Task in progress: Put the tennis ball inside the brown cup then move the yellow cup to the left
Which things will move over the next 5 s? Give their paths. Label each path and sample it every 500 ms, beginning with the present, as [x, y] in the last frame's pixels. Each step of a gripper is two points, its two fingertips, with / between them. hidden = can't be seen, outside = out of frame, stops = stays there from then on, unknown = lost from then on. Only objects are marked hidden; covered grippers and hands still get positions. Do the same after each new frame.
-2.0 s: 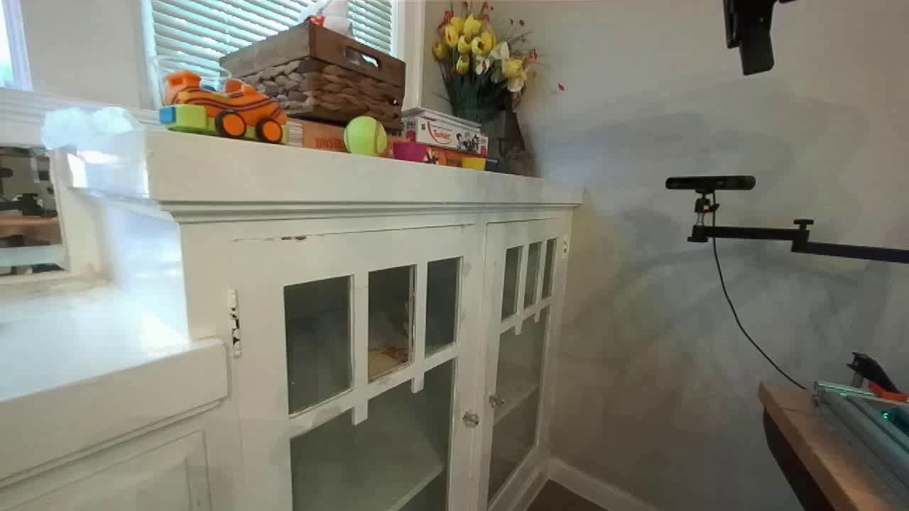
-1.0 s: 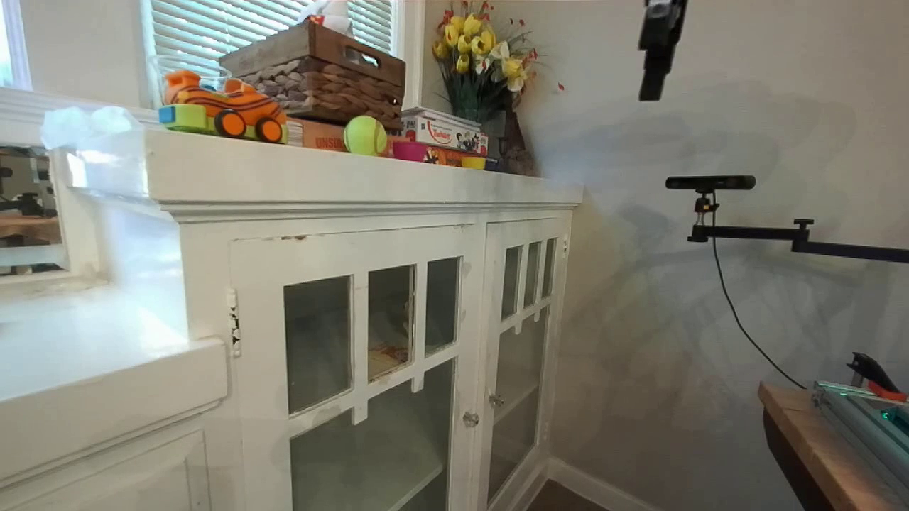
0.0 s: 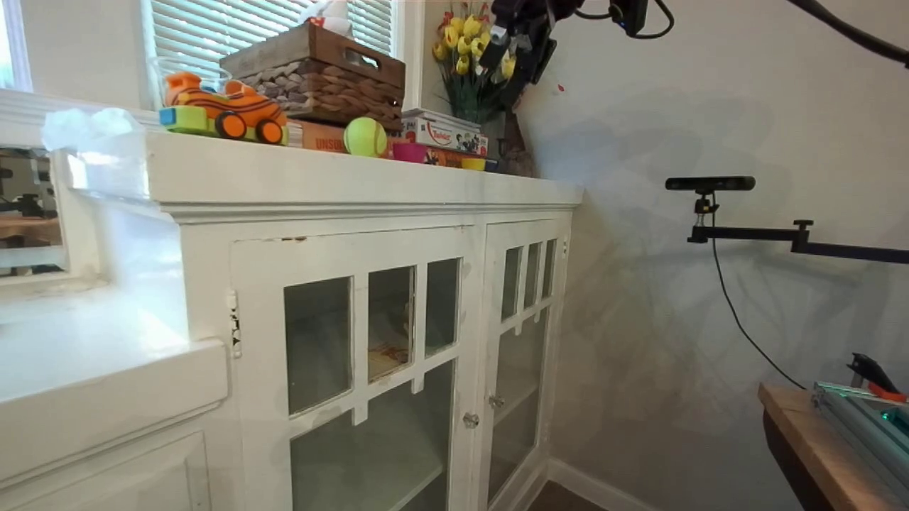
tennis ball: [365, 138] [365, 138] [365, 138] [365, 138] [365, 138] [365, 138] [364, 138] [363, 138] [366, 125] [376, 97] [390, 104]
gripper: [506, 103]/[488, 71] [495, 107]/[475, 82] [467, 119]/[443, 99] [432, 110]/[404, 91] [400, 106]/[370, 88] [395, 116]/[367, 105] [391, 128]/[363, 118] [381, 139]/[364, 133] [380, 134]/[362, 128] [396, 95]/[380, 85] [417, 96]/[402, 87]

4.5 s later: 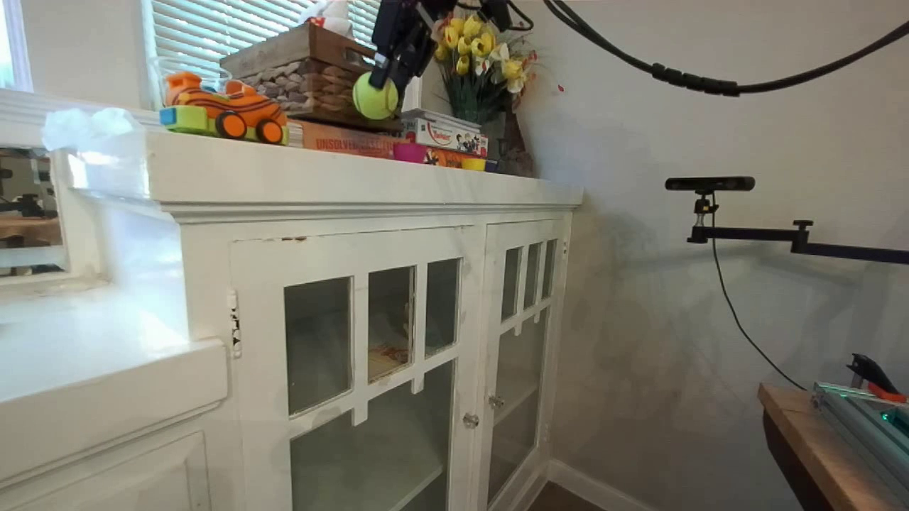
tennis ball: [375, 97] [389, 103] [403, 110] [416, 117] [417, 121] [417, 126] [408, 132] stops
gripper: [394, 97]/[378, 88] [417, 95]/[401, 86] [426, 108]/[411, 100] [433, 116]/[418, 110] [432, 125]/[417, 119] [434, 128]/[419, 122] [440, 127]/[418, 118] [443, 125]/[418, 115] [443, 116]/[419, 105] [457, 84]/[433, 69] [485, 73]/[463, 56]

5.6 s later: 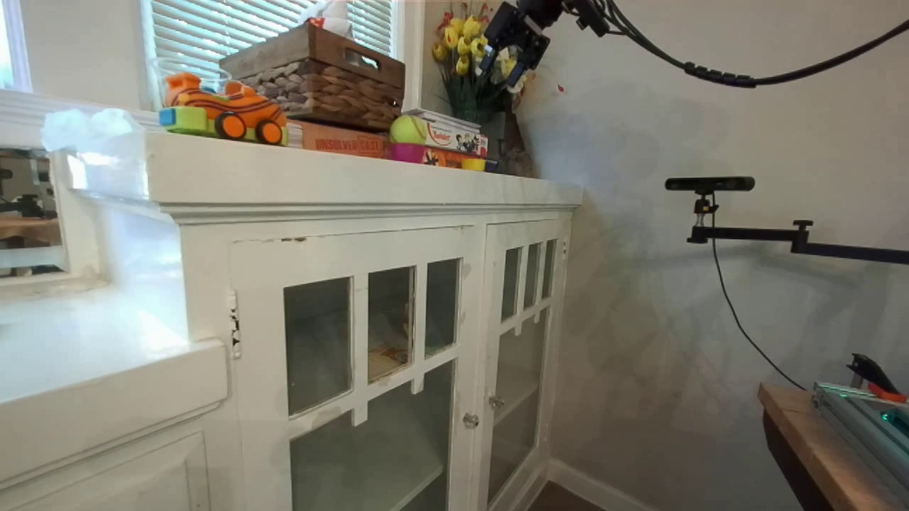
gripper: [509, 84]/[485, 71] [515, 97]/[490, 86] [507, 119]/[481, 111] [504, 136]/[478, 130] [501, 144]/[476, 139] [495, 147]/[469, 141] [493, 154]/[468, 150] [492, 155]/[467, 151] [492, 154]/[466, 150] [488, 155]/[465, 152] [479, 153]/[469, 152]

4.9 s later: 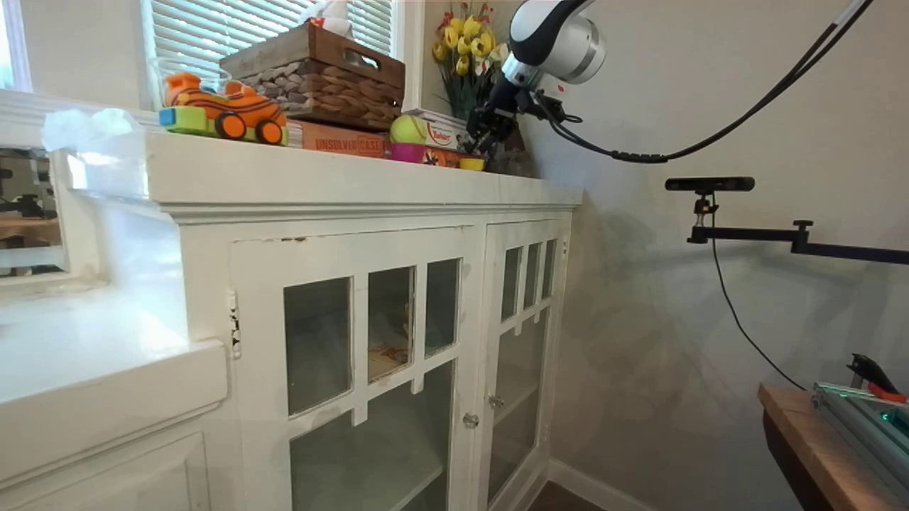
yellow cup: [472, 165] [470, 164] [473, 162] [467, 152] [461, 142] [452, 128] [444, 126] [443, 137] [443, 145] [443, 156] [443, 159]
gripper: [480, 153]/[468, 152] [480, 159]/[464, 157] [481, 167]/[456, 164] [471, 170]/[458, 169] [458, 152]/[456, 152] [444, 122]/[443, 122] [437, 122]/[435, 122] [438, 137]/[437, 136] [439, 149]/[438, 149] [441, 152]/[438, 151] [447, 146]/[435, 142]

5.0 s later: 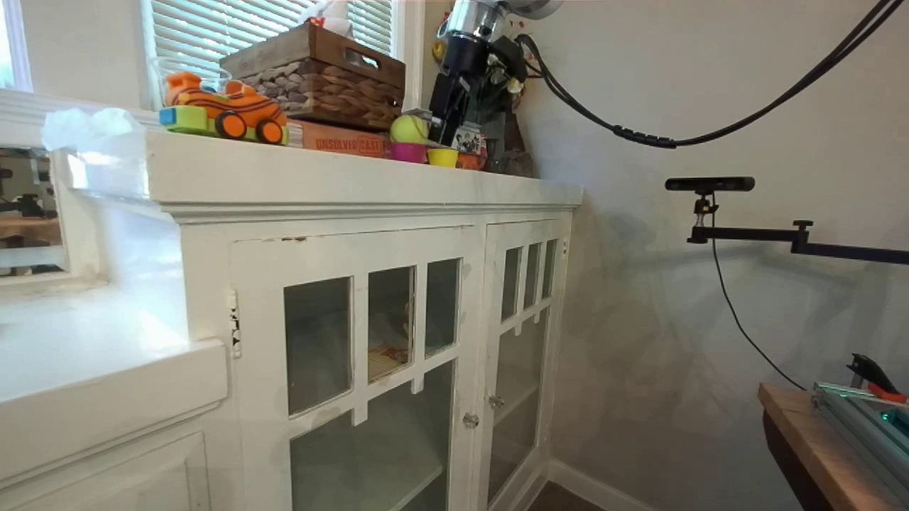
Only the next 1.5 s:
gripper: [447, 146]/[435, 142] [476, 96]/[462, 85] [518, 66]/[504, 47] [533, 79]/[516, 60]

